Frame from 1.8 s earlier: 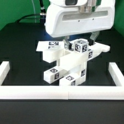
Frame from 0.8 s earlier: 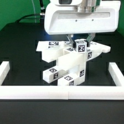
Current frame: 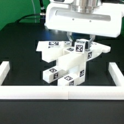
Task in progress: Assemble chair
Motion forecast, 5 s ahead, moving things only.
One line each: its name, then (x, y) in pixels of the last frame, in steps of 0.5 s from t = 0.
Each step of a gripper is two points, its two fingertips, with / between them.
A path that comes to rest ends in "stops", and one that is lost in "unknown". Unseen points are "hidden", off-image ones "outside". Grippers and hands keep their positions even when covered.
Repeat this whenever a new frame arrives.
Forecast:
white tagged cube nut: (80, 46) (81, 46) (82, 46) (83, 48) stops
gripper: (75, 46)/(85, 47) (77, 45)/(86, 48) (80, 45)/(87, 48) (81, 45)/(89, 49) (76, 43)/(94, 49) (73, 45)/(95, 48) (73, 47)/(95, 46) (73, 48)/(92, 45) (78, 47)/(87, 46) (78, 46)/(88, 47) (79, 46)/(89, 47)

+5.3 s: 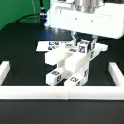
white chair assembly: (74, 61) (74, 61) (75, 61) (75, 62) (75, 62) (75, 62) (75, 62) (75, 62) (76, 61) (78, 60) (79, 60)
white tagged cube nut: (83, 47) (84, 47) (85, 47) (86, 47) (86, 47) (86, 47) (86, 47) (87, 47) stops
gripper: (80, 46)/(89, 48) (82, 45)/(89, 48) (85, 45)/(90, 48) (82, 43)/(94, 50) (78, 45)/(98, 50) (76, 47)/(99, 48) (76, 48)/(97, 47) (82, 48)/(91, 47) (82, 47)/(92, 48) (83, 47)/(92, 49) (84, 46)/(92, 49)

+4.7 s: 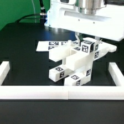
white chair assembly: (79, 60) (80, 60) (80, 60) (80, 60) (80, 60) (80, 60) (81, 60) (83, 60) (84, 59) stops
gripper: (84, 46)/(92, 49) (82, 46)/(95, 50) (77, 46)/(99, 50) (77, 49)/(99, 48) (79, 50)/(98, 47) (79, 51)/(92, 47) (82, 50)/(89, 48) (81, 49)/(90, 48) (79, 49)/(91, 48) (76, 44)/(97, 42) (75, 40)/(95, 39)

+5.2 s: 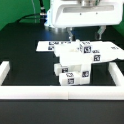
gripper: (75, 40)/(95, 39) (75, 36)/(95, 35) (75, 38)/(94, 37) (79, 39)/(97, 38) (80, 44)/(98, 43) (83, 46)/(100, 46) (84, 47)/(101, 47) (82, 48)/(99, 48) (82, 48)/(98, 49) (80, 52)/(97, 54) (80, 53)/(96, 54)

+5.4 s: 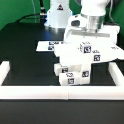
white tagged cube nut: hidden hidden hidden hidden (87, 36) (86, 36) (84, 29) (83, 30) (81, 32) (80, 34) (79, 35)
gripper: (80, 54)/(96, 56) (84, 55)/(93, 55) (85, 55)/(92, 55) (84, 53)/(91, 54) (82, 38)/(90, 38) (82, 37)/(90, 37) (80, 31)/(89, 31) (79, 32)/(87, 32) (78, 34)/(87, 34) (75, 36)/(84, 36) (75, 37)/(84, 37)

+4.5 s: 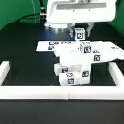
white tagged cube nut: (86, 48) (86, 48) (86, 48) (86, 48) (86, 48) (86, 48) (86, 48) (87, 48) (88, 48) (89, 48) (87, 49)
white tagged cube nut: (80, 34) (79, 35) (79, 35) (78, 36) (78, 37) (78, 38) (78, 38) (78, 38) (79, 38) (80, 38) (78, 39)
gripper: (75, 36)/(84, 36) (75, 37)/(84, 37) (74, 37)/(83, 37) (74, 38)/(83, 37) (73, 40)/(82, 40) (73, 40)/(82, 40) (73, 40)/(82, 40) (73, 40)/(82, 40) (74, 40)/(83, 40) (75, 39)/(83, 41) (70, 39)/(88, 41)

